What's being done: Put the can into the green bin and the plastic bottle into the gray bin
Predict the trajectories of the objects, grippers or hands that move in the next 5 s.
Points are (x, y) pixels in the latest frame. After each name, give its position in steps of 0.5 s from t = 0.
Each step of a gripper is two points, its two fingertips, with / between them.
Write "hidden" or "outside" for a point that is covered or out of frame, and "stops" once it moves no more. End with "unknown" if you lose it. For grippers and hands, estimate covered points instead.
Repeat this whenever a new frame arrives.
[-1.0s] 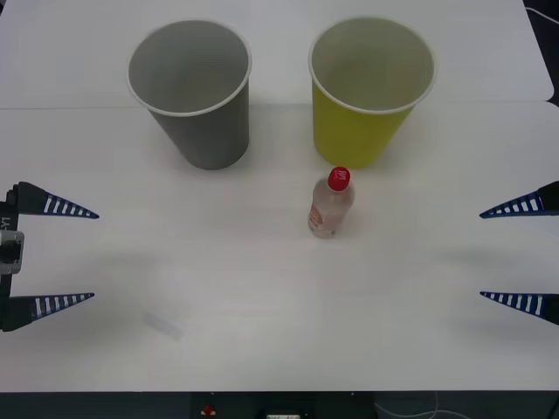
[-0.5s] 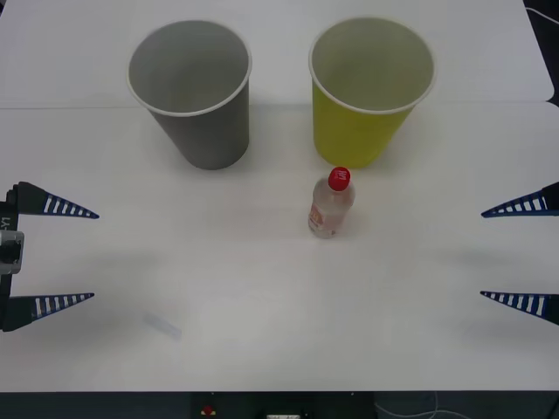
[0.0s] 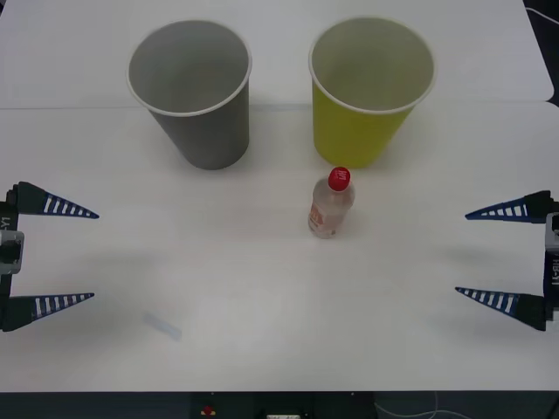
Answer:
clear plastic bottle with red cap: (331, 204) (331, 204) (331, 204) (331, 204) (331, 204) (331, 205) (330, 210) (333, 211) (339, 209) (345, 194) (351, 172)
robot's right gripper: (460, 291)/(467, 225) (432, 281)/(444, 221) (393, 266)/(409, 212) (354, 248)/(374, 200) (323, 234)/(345, 190) (303, 233)/(325, 189) (306, 223)/(319, 198) (313, 215)/(317, 207) (322, 217)/(326, 208) (323, 214)/(328, 206) (332, 210)/(337, 204)

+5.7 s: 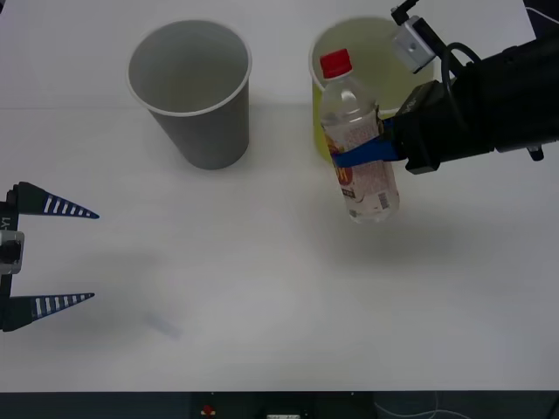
clear plastic bottle with red cap: (358, 141) (300, 86) (242, 31) (184, 19) (179, 33) (195, 90) (213, 120) stops
robot's right gripper: (338, 162)/(343, 155) (299, 87)/(306, 81) (227, 32)/(236, 26) (158, 12)/(169, 7) (150, 21)/(163, 14) (120, 23)/outside (190, 12)/outside (278, 54)/(307, 13) (359, 140)/(377, 78) (446, 233)/(449, 157) (495, 274)/(492, 195)

